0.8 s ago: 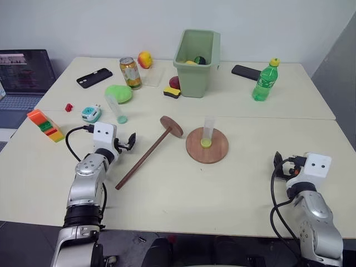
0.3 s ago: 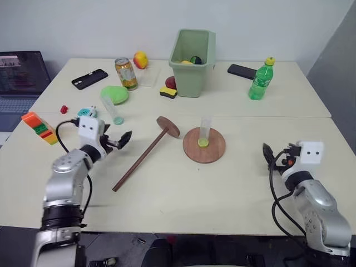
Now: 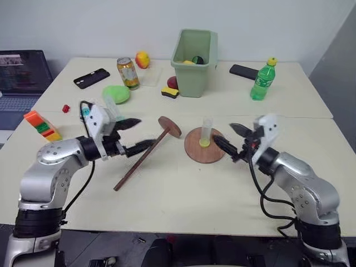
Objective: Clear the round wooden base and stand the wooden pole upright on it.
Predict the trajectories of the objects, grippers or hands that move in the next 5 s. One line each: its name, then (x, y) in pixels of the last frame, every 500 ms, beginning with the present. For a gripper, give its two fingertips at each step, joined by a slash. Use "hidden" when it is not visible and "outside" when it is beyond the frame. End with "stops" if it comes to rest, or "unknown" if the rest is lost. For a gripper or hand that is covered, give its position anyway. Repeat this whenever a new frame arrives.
clear tube with yellow cap: (206, 132) (205, 132) (203, 133) (231, 118) (262, 115) (274, 123) stops
wooden pole with disc top: (151, 150) (150, 150) (149, 150) (150, 150) (149, 150) (148, 151) (148, 151) (147, 151) (146, 150) (145, 150) (158, 130)
left gripper: (157, 140)/(142, 120) (169, 145)/(157, 121) (174, 146)/(162, 121) (180, 142)/(169, 117) (191, 142)/(182, 115) (198, 145)/(190, 117) (187, 140)/(178, 114) (164, 128)/(152, 109) (162, 137)/(153, 122) (160, 145)/(153, 136) (173, 125)/(170, 121)
right gripper: (212, 136)/(229, 124) (198, 127)/(216, 117) (196, 122)/(208, 116) (228, 104)/(235, 101) (261, 100)/(268, 98) (272, 111)/(283, 109) (271, 105)/(292, 103) (264, 91)/(291, 88) (232, 121)/(254, 111) (200, 151)/(218, 133) (200, 159)/(217, 140)

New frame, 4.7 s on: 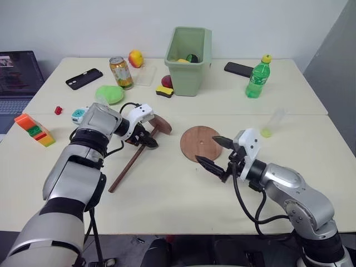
clear tube with yellow cap: (273, 123) (274, 123) (276, 124) (277, 124) (278, 125) (276, 125) (276, 126) (277, 126) (277, 126) (273, 129) (275, 130)
wooden pole with disc top: (144, 149) (168, 118) (193, 87) (208, 86) (211, 88) (213, 88) (212, 89) (215, 92) (219, 93) (211, 100) (211, 102)
left gripper: (159, 146)/(155, 141) (183, 111)/(180, 107) (208, 75)/(205, 74) (222, 77)/(218, 75) (225, 80)/(221, 78) (227, 82)/(223, 79) (226, 83)/(222, 81) (229, 86)/(225, 83) (233, 91)/(229, 87) (225, 100)/(221, 97) (221, 112)/(214, 104)
right gripper: (195, 156)/(212, 137) (203, 161)/(221, 143) (212, 166)/(229, 149) (214, 163)/(234, 148) (210, 162)/(229, 144) (212, 162)/(232, 145) (214, 159)/(234, 144) (214, 159)/(234, 143) (215, 157)/(236, 143) (218, 161)/(239, 149) (217, 163)/(237, 150)

